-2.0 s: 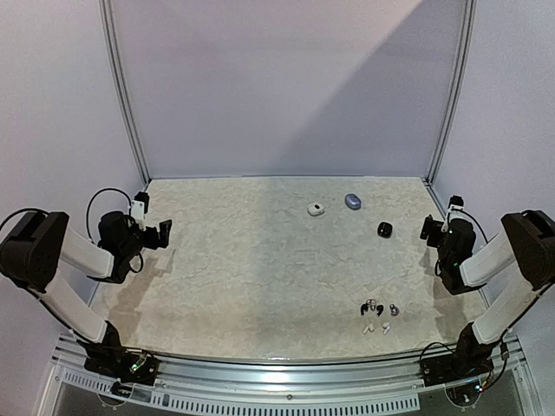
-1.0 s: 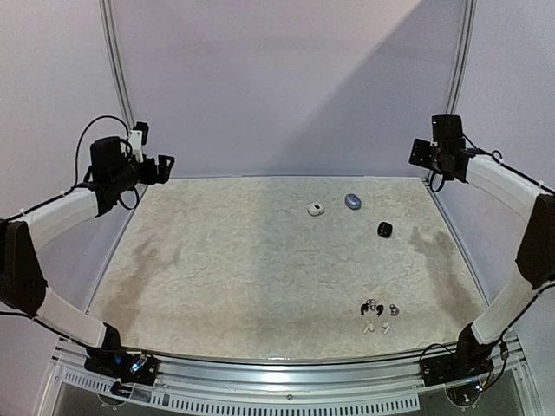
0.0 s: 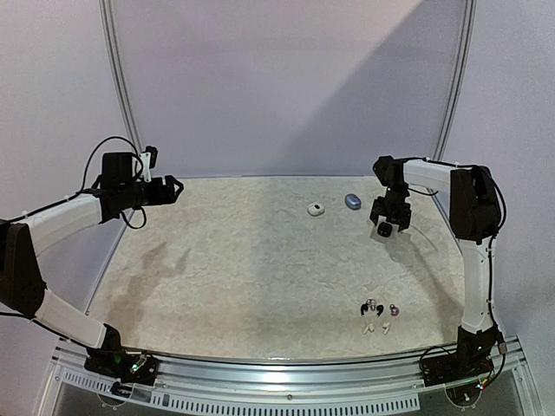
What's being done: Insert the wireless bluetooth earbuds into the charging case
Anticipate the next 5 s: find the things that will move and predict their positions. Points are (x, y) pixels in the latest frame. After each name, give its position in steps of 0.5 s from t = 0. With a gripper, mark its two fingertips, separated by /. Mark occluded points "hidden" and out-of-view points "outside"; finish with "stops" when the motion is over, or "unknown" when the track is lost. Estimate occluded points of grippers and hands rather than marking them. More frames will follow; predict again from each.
black charging case: (385, 230) (384, 231) (336, 264) (318, 274) (315, 275) (315, 274) (314, 274) (292, 251) (244, 197) (227, 179) (226, 189)
robot's left gripper: (160, 188)/(183, 186) (158, 190)/(181, 188) (159, 188)/(182, 186) (159, 184)/(182, 184) (158, 180)/(182, 182) (158, 183)/(182, 185) (158, 183)/(182, 186) (170, 178)/(190, 178) (216, 161)/(229, 168) (226, 175)/(232, 180) (229, 176)/(231, 177)
robot's right gripper: (378, 224)/(399, 230) (378, 231)/(390, 235) (327, 265)/(341, 267) (296, 265)/(329, 266) (319, 279)/(318, 251) (321, 286)/(310, 263) (318, 281)/(312, 266) (296, 255)/(297, 239) (227, 186)/(241, 169) (225, 183)/(240, 167) (221, 184)/(235, 167)

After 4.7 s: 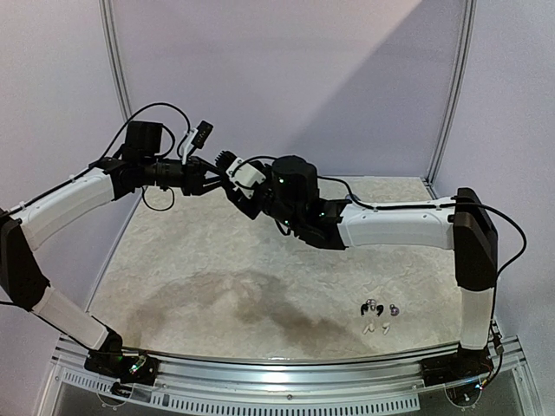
black charging case: (226, 179) (226, 194) (226, 208) (224, 212) (222, 212) (223, 193) (227, 162) (229, 161) (229, 163) (231, 169) (233, 182)
robot's left gripper: (228, 175)/(232, 179) (228, 180)/(230, 182) (222, 205)/(222, 212) (223, 210)/(221, 217) (222, 211)/(221, 218) (220, 192)/(222, 210) (226, 164)/(224, 174) (229, 166)/(226, 176) (228, 169)/(227, 173) (230, 172)/(228, 176) (230, 185)/(230, 190)
robot's right gripper: (223, 184)/(237, 167) (219, 195)/(238, 169) (238, 200)/(249, 175) (229, 218)/(233, 205) (229, 218)/(231, 212) (236, 201)/(237, 196) (235, 167)/(236, 162) (236, 167)/(238, 163) (236, 172)/(238, 168) (235, 181)/(243, 168) (232, 180)/(240, 169)

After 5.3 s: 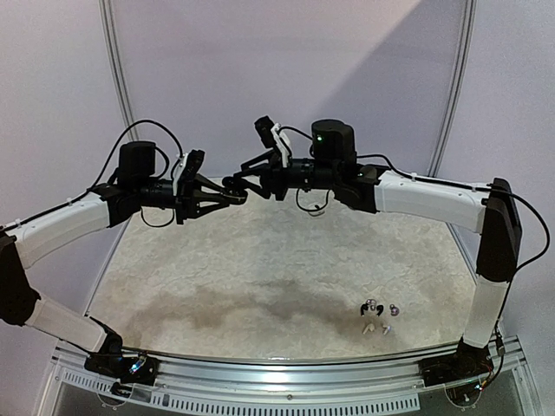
black charging case: (234, 191) (236, 196) (246, 210) (253, 220) (257, 224) (257, 224) (257, 224) (256, 223) (254, 210) (253, 204) (252, 202)
black earbud: (380, 310) (380, 310) (380, 310) (380, 310) (380, 310) (380, 310) (380, 310) (375, 299) (339, 224) (270, 194) (257, 192)
robot's left gripper: (230, 195)/(230, 201) (232, 201)/(232, 206) (242, 215)/(243, 220) (251, 228)/(252, 233) (253, 231)/(254, 236) (252, 230)/(254, 236) (253, 231)/(254, 237) (252, 231)/(254, 236) (250, 218)/(253, 224) (249, 209)/(252, 215) (249, 208)/(252, 214)
robot's right gripper: (236, 175)/(243, 166) (234, 180)/(245, 170) (286, 172)/(306, 173) (369, 280)/(382, 279) (378, 302)/(387, 302) (377, 307)/(384, 307) (377, 308)/(384, 308) (378, 307)/(382, 307) (345, 222)/(350, 221) (262, 185)/(265, 182) (255, 186)/(258, 181)

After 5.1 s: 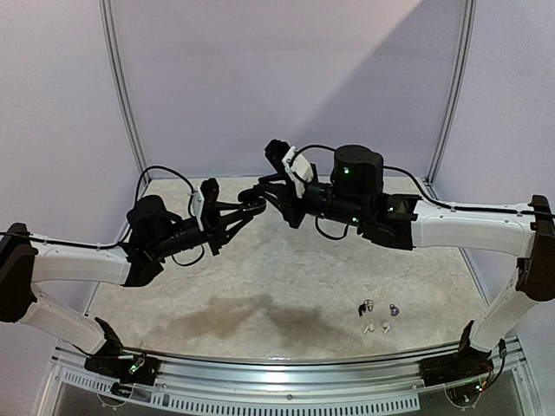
black earbud: (257, 192) (260, 195) (259, 196) (258, 197) (258, 198) (258, 199) (256, 199) (256, 200) (255, 199) (273, 224) (300, 262)
robot's right gripper: (256, 186)/(259, 181) (258, 190)/(262, 185) (258, 190)/(261, 186) (257, 192)/(260, 188) (256, 194)/(260, 188) (256, 198)/(261, 190) (254, 196)/(259, 189) (253, 195)/(257, 189) (253, 193)/(255, 189) (257, 193)/(260, 190) (314, 247)/(317, 245)

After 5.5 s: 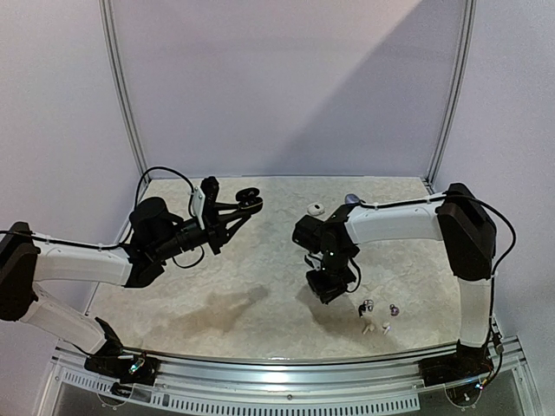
black earbud: (325, 299) (326, 301) (326, 302) (325, 296) (322, 285) (282, 186) (256, 192) (255, 195) stops
robot's right gripper: (323, 301)/(327, 299) (320, 302)/(330, 298) (320, 299)/(329, 294) (319, 300)/(327, 296) (318, 285)/(322, 283) (283, 177)/(286, 175) (254, 185)/(257, 180) (256, 188)/(259, 184) (256, 191)/(258, 186) (253, 192)/(256, 187) (252, 194)/(255, 188)

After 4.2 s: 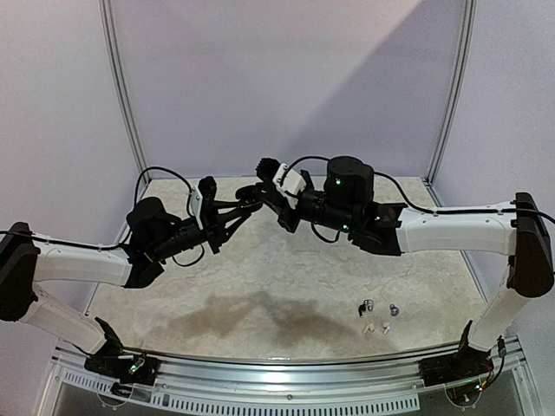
black earbud: (254, 196) (253, 197) (253, 200) (253, 202) (254, 203) (252, 201) (253, 201) (253, 200) (257, 207) stops
robot's left gripper: (247, 206)/(250, 211) (246, 207)/(249, 212) (246, 208)/(249, 213) (246, 209)/(250, 214) (246, 209)/(250, 214) (246, 208)/(249, 212) (245, 207)/(248, 212) (245, 207)/(249, 212) (248, 214)/(251, 219) stops
robot's right gripper: (254, 190)/(257, 186) (252, 192)/(255, 187) (251, 195)/(255, 187) (252, 197)/(256, 189) (249, 198)/(257, 183) (246, 200)/(256, 180) (252, 177)/(265, 158) (262, 180)/(271, 172) (257, 198)/(269, 187) (257, 200)/(269, 188) (255, 190)/(267, 179)

